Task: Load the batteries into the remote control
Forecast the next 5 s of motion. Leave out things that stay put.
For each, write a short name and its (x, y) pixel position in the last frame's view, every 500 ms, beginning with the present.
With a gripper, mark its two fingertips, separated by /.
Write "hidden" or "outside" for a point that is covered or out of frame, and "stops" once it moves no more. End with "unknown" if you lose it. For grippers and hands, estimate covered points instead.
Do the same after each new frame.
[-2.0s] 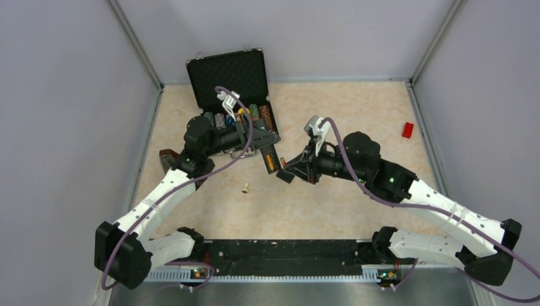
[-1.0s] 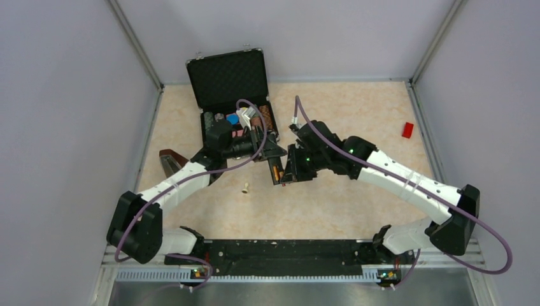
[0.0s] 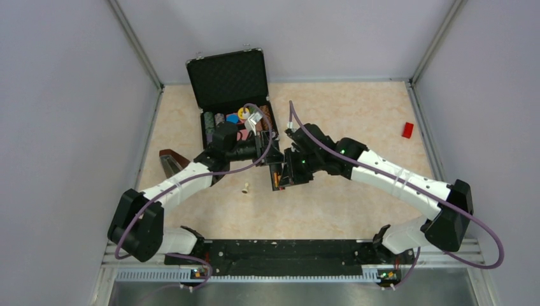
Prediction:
black remote control: (275, 165) (275, 165) (276, 166) (277, 167) (278, 166) (280, 164) (281, 164) (281, 164) (282, 158) (280, 142) (279, 139)
orange battery: (279, 180) (279, 180) (280, 180) (281, 180) (283, 180) (285, 179) (285, 178) (285, 178) (288, 170) (289, 152) (289, 148)
robot's left gripper: (287, 160)/(289, 159) (287, 160)/(289, 159) (288, 161)/(289, 161) (289, 162)/(290, 161) (290, 161)/(291, 160) (291, 160)/(293, 158) (292, 158)/(293, 157) (292, 158)/(293, 156) (294, 151)/(295, 148) (290, 133)/(290, 130) (289, 127)/(289, 124)
robot's right gripper: (280, 184)/(282, 184) (280, 185)/(282, 185) (281, 184)/(284, 184) (281, 184)/(286, 183) (282, 182)/(288, 182) (282, 174)/(293, 175) (286, 171)/(297, 173) (286, 171)/(296, 173) (290, 157)/(306, 162) (292, 155)/(303, 158) (294, 147)/(301, 152)

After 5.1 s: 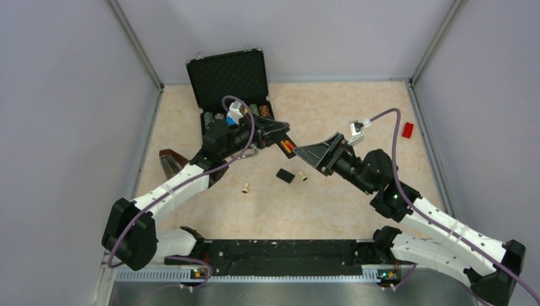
robot's right gripper: (295, 148)/(301, 153) (296, 147)/(300, 151) (296, 147)/(298, 151) (293, 147)/(296, 150) (288, 147)/(290, 150) (284, 150)/(285, 154) (284, 149)/(289, 157) (288, 155)/(293, 160) (294, 153)/(298, 156) stops

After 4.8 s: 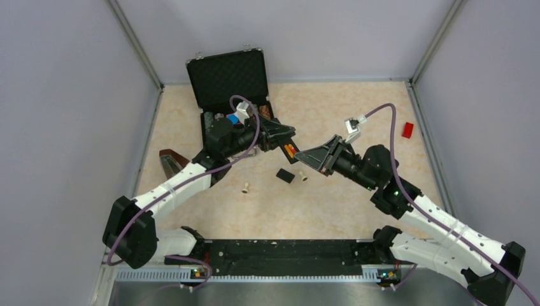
black remote control: (284, 141) (281, 142) (281, 144) (270, 152) (249, 163) (228, 163) (217, 160) (223, 160) (238, 158) (256, 151) (260, 148)
orange battery: (292, 150) (289, 152) (288, 157) (277, 164) (255, 173) (236, 173) (226, 168) (232, 169) (247, 167) (264, 159) (267, 157)
black battery cover: (285, 176) (285, 176) (285, 176) (285, 176) (285, 176) (285, 176) (285, 176) (284, 171) (280, 158) (274, 158) (273, 157)
robot's left gripper: (295, 132)/(295, 128) (293, 131)/(293, 128) (293, 133)/(294, 131) (279, 140)/(281, 138) (256, 149)/(259, 149) (225, 152)/(228, 150) (213, 150)/(216, 148) (216, 151)/(219, 148) (242, 147)/(244, 145) (264, 132)/(266, 132) (267, 131)/(269, 131)
robot's right gripper: (295, 154)/(297, 154) (291, 155)/(292, 156) (292, 154)/(297, 160) (301, 156)/(312, 161) (297, 177)/(311, 175) (281, 181)/(293, 171) (287, 186)/(296, 175) (288, 181)/(293, 175) (284, 163)/(291, 157) (277, 170)/(284, 164) (273, 169)/(280, 164)

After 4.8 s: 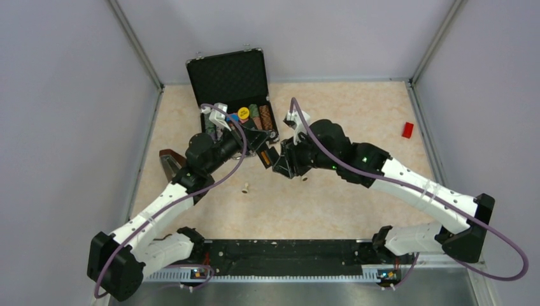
black battery cover: (273, 156) (271, 159) (268, 158) (267, 157) (267, 157) (266, 157) (266, 157) (266, 157) hidden hidden (312, 216)
robot's right gripper: (274, 167)/(282, 162) (270, 172)/(277, 167) (270, 167)/(277, 163) (269, 168)/(277, 163) (268, 169)/(276, 164) (268, 169)/(275, 164) (267, 169)/(275, 164) (266, 167)/(275, 163) (265, 169)/(276, 163) (263, 169)/(275, 163) (264, 165)/(279, 159)

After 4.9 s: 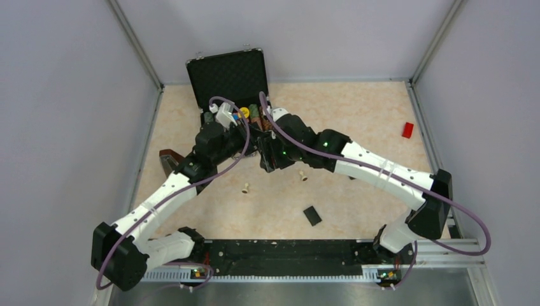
black remote control: (262, 150) (258, 157) (248, 158) (245, 162) (243, 164) (242, 165) (238, 168) (236, 171) (236, 172) (237, 172) (227, 168)
orange battery: hidden (264, 166) (257, 165) (253, 168) (250, 170) (249, 172) (245, 175) (244, 178) (244, 180) (245, 179) (236, 174)
black battery cover: (312, 216) (314, 216) (314, 216) (314, 211) (311, 206) (304, 199) (301, 196) (301, 196) (299, 197) stops
robot's left gripper: (270, 137)/(272, 136) (261, 142)/(264, 140) (248, 144)/(251, 143) (243, 147)/(246, 146) (240, 150)/(243, 148) (239, 150)/(242, 148) (236, 153)/(239, 151) (233, 157)/(236, 156) (234, 159)/(237, 157) (236, 159)/(239, 157) (219, 158)/(222, 156)
robot's right gripper: (262, 164)/(276, 158) (298, 188)/(317, 183) (307, 210)/(325, 204) (310, 213)/(317, 210) (310, 194)/(316, 198) (303, 184)/(313, 202) (306, 173)/(319, 173) (319, 183)/(323, 181) (314, 195)/(317, 193) (304, 201)/(308, 198) (301, 200)/(306, 192)

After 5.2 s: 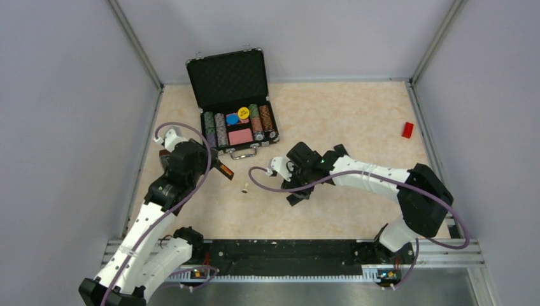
black remote control: (219, 164) (219, 161) (219, 161) (225, 162) (233, 170) (242, 179) (254, 177) stops
orange battery: (228, 171) (229, 167) (229, 167) (234, 169) (241, 177) (251, 187) (262, 184) (264, 183) hidden hidden hidden
black battery cover: (295, 198) (296, 198) (296, 197) (294, 199) (289, 200) (288, 195) (274, 184) (269, 183) (265, 183) stops
robot's left gripper: (212, 154)/(215, 151) (215, 151)/(217, 148) (215, 151)/(217, 148) (222, 151)/(225, 149) (233, 159)/(235, 157) (245, 167)/(248, 166) (259, 162)/(261, 161) (262, 161)/(265, 161) stops
robot's right gripper: (297, 196)/(300, 185) (298, 202)/(297, 190) (298, 201)/(297, 190) (295, 204)/(296, 195) (290, 206)/(294, 199) (288, 201)/(294, 196) (274, 190)/(281, 185) (269, 191)/(277, 186) (266, 189)/(273, 184) stops

